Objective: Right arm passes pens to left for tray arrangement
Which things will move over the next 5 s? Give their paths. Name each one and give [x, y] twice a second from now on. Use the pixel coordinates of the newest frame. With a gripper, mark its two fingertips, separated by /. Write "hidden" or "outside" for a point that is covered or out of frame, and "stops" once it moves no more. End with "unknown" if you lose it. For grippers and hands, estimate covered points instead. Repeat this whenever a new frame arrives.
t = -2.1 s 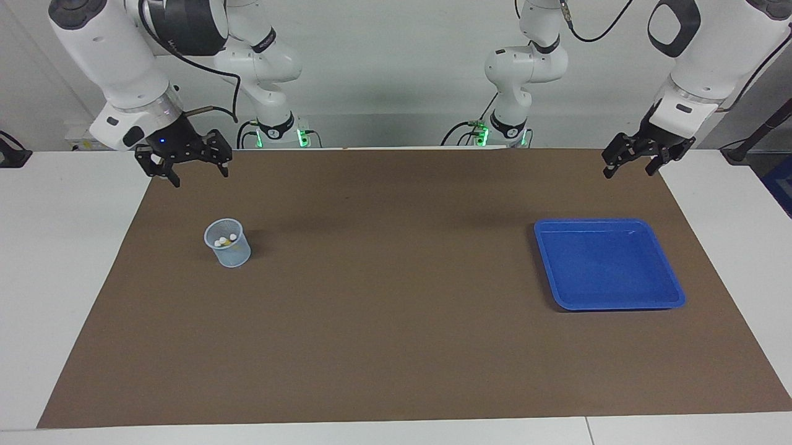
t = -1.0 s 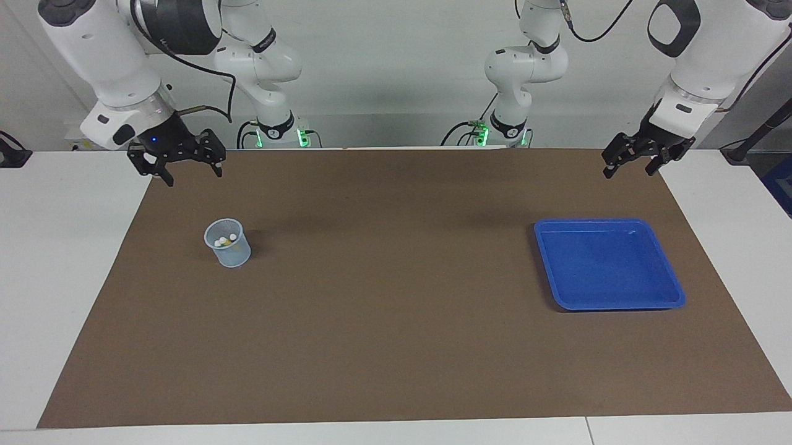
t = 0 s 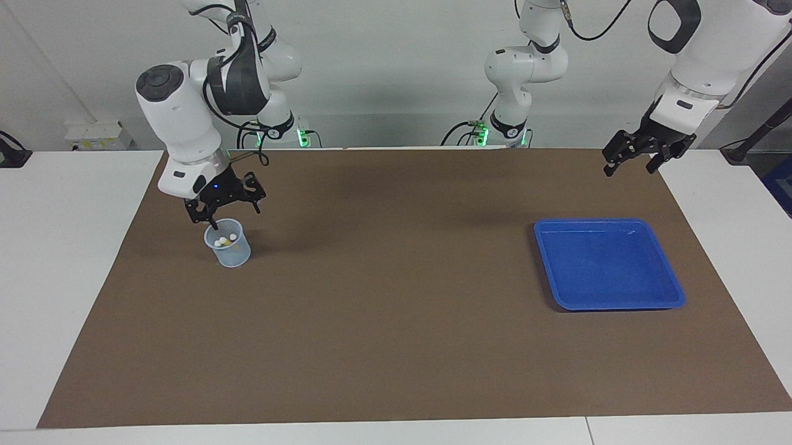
purple pen: [233, 248] [233, 248] [233, 248] [233, 248] [233, 248] [233, 248] [235, 236] [238, 218] [282, 205] [351, 192] [396, 192]
robot's left gripper: [610, 172]/[649, 169] [609, 169]/[649, 166] [606, 167]/[646, 165] [597, 163]/[634, 161] [558, 168]/[583, 163] [519, 186]/[531, 175] [500, 194]/[499, 179] [480, 191]/[477, 175] [470, 182]/[466, 165] [467, 179]/[463, 161] [449, 177]/[440, 156]
robot's right gripper: [217, 226]/[256, 211] [228, 241]/[261, 228] [232, 240]/[261, 228] [234, 239]/[256, 230] [229, 240]/[249, 230] [235, 238]/[244, 233] [223, 235]/[230, 231] [226, 213]/[234, 208] [271, 206]/[278, 202] [337, 193]/[344, 192] [378, 189]/[384, 189]

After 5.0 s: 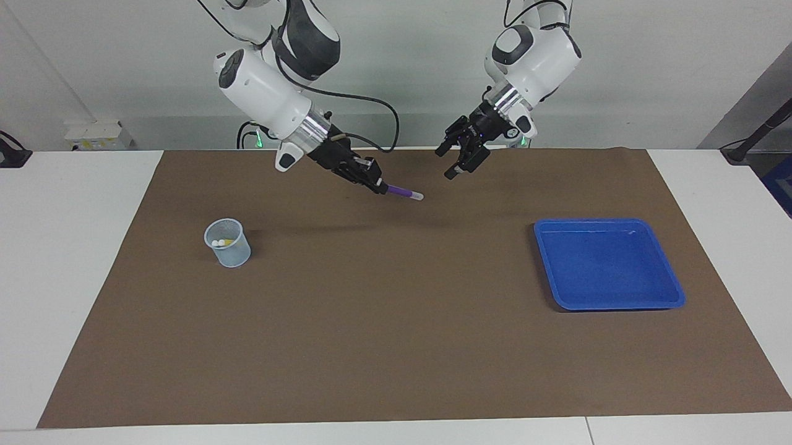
purple pen: [398, 192] [409, 198] [434, 197] [433, 197] [431, 197] [431, 197] [430, 196] [429, 195] [428, 195] [428, 193] [472, 193]
robot's left gripper: [448, 177]/[438, 156] [445, 182]/[429, 162] [436, 187]/[421, 167] [430, 189]/[416, 169] [442, 191]/[425, 171] [439, 207]/[422, 185] [434, 208]/[420, 189] [424, 203]/[421, 198] [422, 203]/[419, 198] [419, 200]/[417, 196] [446, 203]/[446, 199]
robot's right gripper: [380, 190]/[385, 190] [390, 197]/[393, 198] [416, 187]/[419, 188] [413, 190]/[416, 191] [412, 188]/[415, 189] [412, 188]/[415, 189] [412, 188]/[414, 189] [411, 188]/[413, 190] [409, 188]/[413, 190] [398, 182]/[412, 186] [323, 195]/[353, 188]

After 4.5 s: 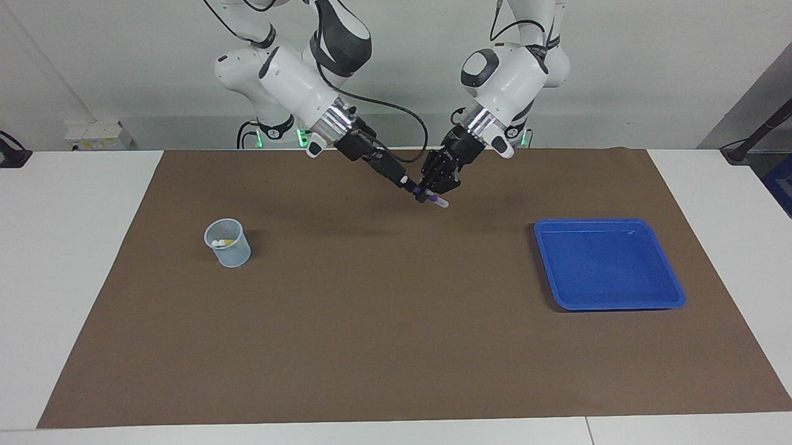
purple pen: [424, 193] [468, 193] [512, 193] [545, 206] [577, 220] [582, 239] [577, 257] [576, 262] [578, 263] [586, 262] [594, 261]
robot's left gripper: [419, 200]/[417, 196] [441, 203]/[442, 199] [502, 197]/[505, 195] [547, 197]/[553, 196] [572, 211]/[578, 211] [571, 235]/[577, 235] [566, 254]/[572, 254] [568, 258]/[574, 257] [561, 258]/[581, 257] [565, 253]/[596, 251] [564, 252]/[589, 243]
robot's right gripper: [400, 182]/[413, 187] [332, 193]/[361, 188] [268, 207]/[302, 192] [224, 230]/[255, 208] [225, 239]/[254, 216] [221, 245]/[250, 222] [222, 246]/[251, 223] [222, 245]/[251, 222] [224, 242]/[255, 220] [233, 237]/[264, 217] [240, 235]/[260, 223]

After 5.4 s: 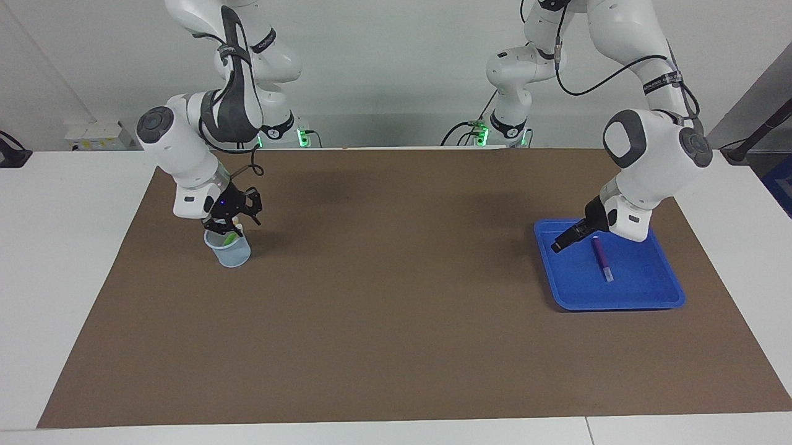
green pen: [230, 244] [230, 244] [230, 244] [230, 244] [230, 244] [229, 244] [229, 244] [229, 243] [229, 242] [224, 231] [216, 202]
robot's left gripper: [553, 245]/[573, 231] [538, 233]/[547, 212] [532, 225]/[528, 199] [522, 212]/[509, 183] stops
robot's right gripper: [241, 235]/[257, 224] [230, 230]/[246, 219] [227, 233]/[244, 222] [231, 236]/[247, 225] [233, 236]/[246, 227] [235, 235]/[245, 228] [233, 236]/[247, 227] [236, 235]/[243, 230] [235, 234]/[242, 230] [224, 223]/[230, 218] [214, 195]/[221, 189]

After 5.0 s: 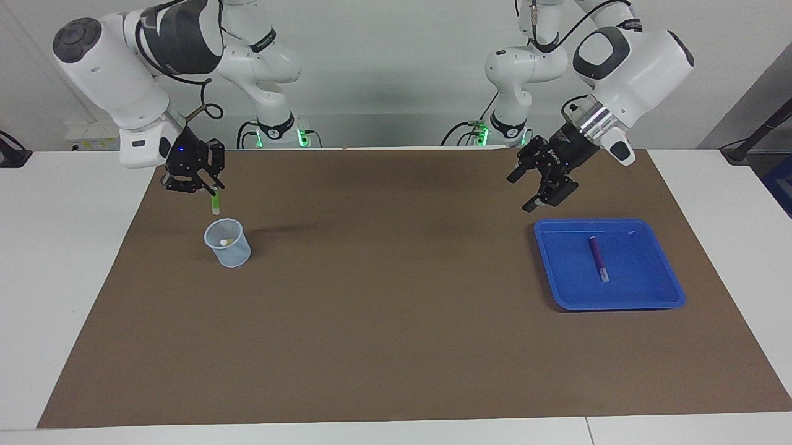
green pen: [215, 200] [263, 182] [294, 179] [344, 189] [368, 202] [395, 198] [396, 198] [405, 190] [408, 186] stops
robot's left gripper: [527, 209]/[512, 182] [527, 209]/[511, 182] [526, 207]/[507, 179] [493, 195]/[478, 167] [457, 189]/[443, 162] [426, 184]/[414, 159] [425, 186]/[410, 162] [419, 189]/[404, 167] [419, 200]/[403, 177] [415, 201]/[403, 184] [409, 195]/[404, 186]
robot's right gripper: [214, 193]/[221, 188] [256, 181]/[263, 176] [293, 181]/[298, 178] [326, 188]/[330, 186] [355, 200]/[357, 199] [375, 194]/[378, 193] [375, 195]/[377, 194] [385, 189]/[387, 188] [390, 182]/[393, 181] stops

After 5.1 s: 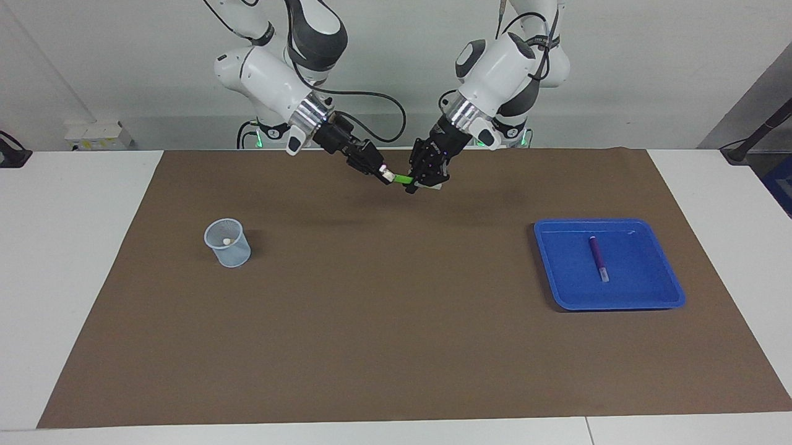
green pen: [412, 180] [412, 180] [412, 180] [411, 176] [435, 178] [505, 177] [561, 177] [600, 178] [618, 191] [624, 212] [623, 231]
robot's left gripper: [409, 193]/[405, 187] [409, 191]/[406, 187] [408, 190]/[406, 185] [406, 186]/[404, 182] [443, 188]/[444, 183] [505, 183]/[507, 180] [553, 181]/[557, 179] [591, 178]/[597, 177] [610, 194]/[616, 193] [614, 214]/[619, 213] [614, 232]/[619, 231]
robot's right gripper: [391, 182]/[394, 180] [392, 181]/[395, 180] [391, 181]/[395, 179] [378, 181]/[393, 173] [314, 190]/[345, 178] [250, 210]/[282, 190] [226, 242]/[254, 222] [209, 257]/[233, 242] [216, 246]/[238, 235] [218, 245]/[236, 236] [222, 245]/[238, 239]

